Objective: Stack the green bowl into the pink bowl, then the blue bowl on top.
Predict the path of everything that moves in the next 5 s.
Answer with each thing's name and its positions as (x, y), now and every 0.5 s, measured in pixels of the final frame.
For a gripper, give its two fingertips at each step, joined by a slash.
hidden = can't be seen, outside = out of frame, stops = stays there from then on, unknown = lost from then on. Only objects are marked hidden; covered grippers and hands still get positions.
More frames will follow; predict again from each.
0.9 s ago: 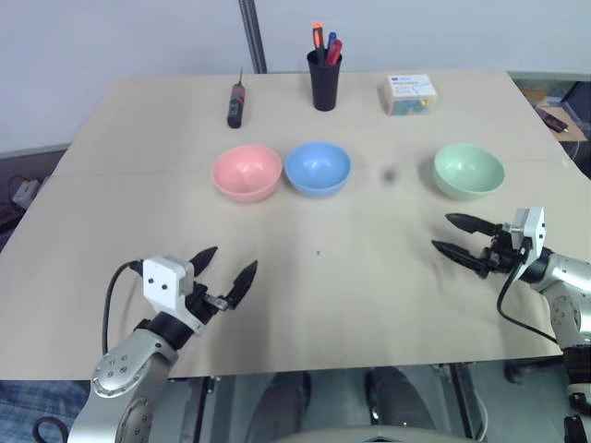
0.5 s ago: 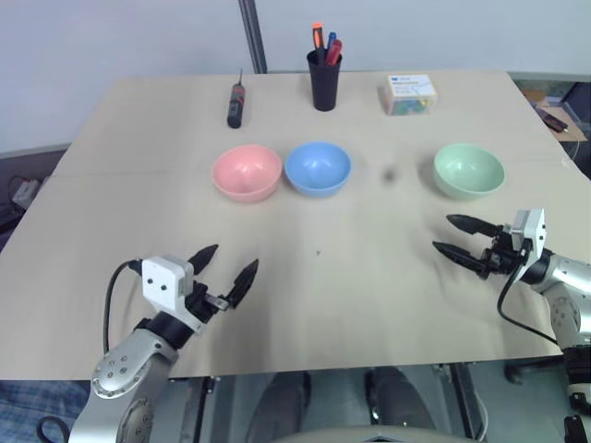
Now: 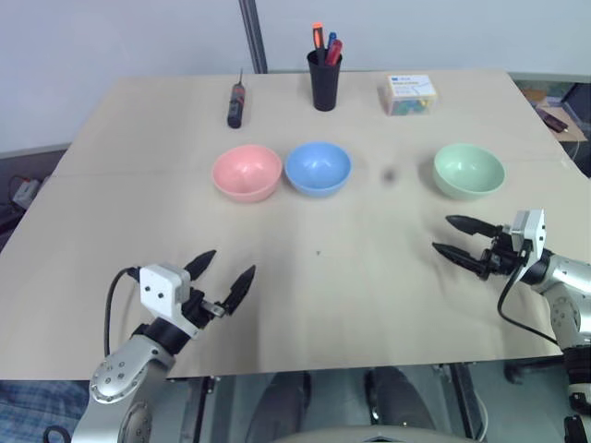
pink bowl: (247, 173) (247, 173) (247, 173) (245, 173) (264, 193) (295, 217) (326, 241) (332, 246) stops
green bowl: (468, 171) (468, 171) (468, 171) (468, 171) (468, 171) (468, 171) (468, 171) (469, 169) (473, 161) (464, 158) (433, 149)
left gripper: (216, 250)/(255, 265) (225, 195)/(263, 214) (240, 178)/(275, 201) (256, 180)/(276, 191) (278, 200)/(290, 218) (308, 221)/(313, 254) (338, 242)/(335, 289) (288, 203)/(306, 243) (240, 206)/(268, 240) (237, 211)/(267, 244) (242, 211)/(270, 246)
right gripper: (445, 218)/(432, 244) (434, 214)/(421, 242) (433, 215)/(418, 243) (433, 214)/(418, 242) (433, 215)/(419, 243) (434, 215)/(419, 244) (434, 216)/(419, 244) (442, 193)/(427, 219) (452, 166)/(435, 188) (447, 167)/(433, 184) (422, 166)/(409, 179)

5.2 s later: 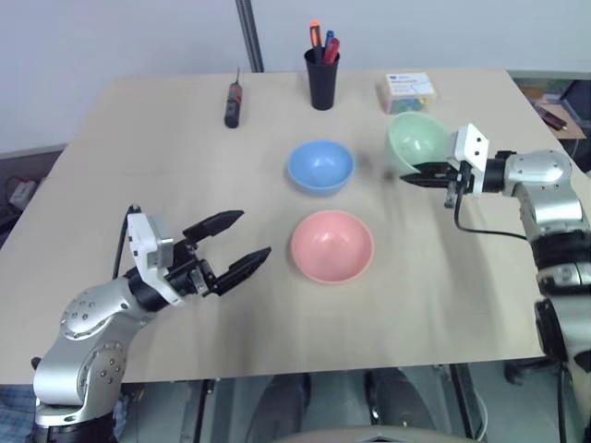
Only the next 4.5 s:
green bowl: (420, 146) (349, 200) (336, 243) (332, 241) stops
blue bowl: (321, 167) (321, 167) (321, 167) (320, 167) (319, 167) (317, 161) (319, 164) (325, 195) (331, 226) (333, 238)
left gripper: (244, 211)/(272, 247) (247, 209)/(271, 245) (248, 205)/(272, 242) (233, 203)/(259, 235) (218, 201)/(248, 229) (218, 201)/(249, 228) (226, 199)/(254, 228) (241, 199)/(264, 231) (255, 200)/(273, 235) (257, 204)/(274, 238)
right gripper: (413, 166)/(400, 177) (349, 236)/(344, 251) (325, 226)/(334, 276) (318, 186)/(320, 229) (313, 162)/(311, 194) (317, 182)/(312, 193) (320, 182)/(317, 196) (332, 193)/(335, 221) (344, 204)/(352, 246) (365, 185)/(368, 232)

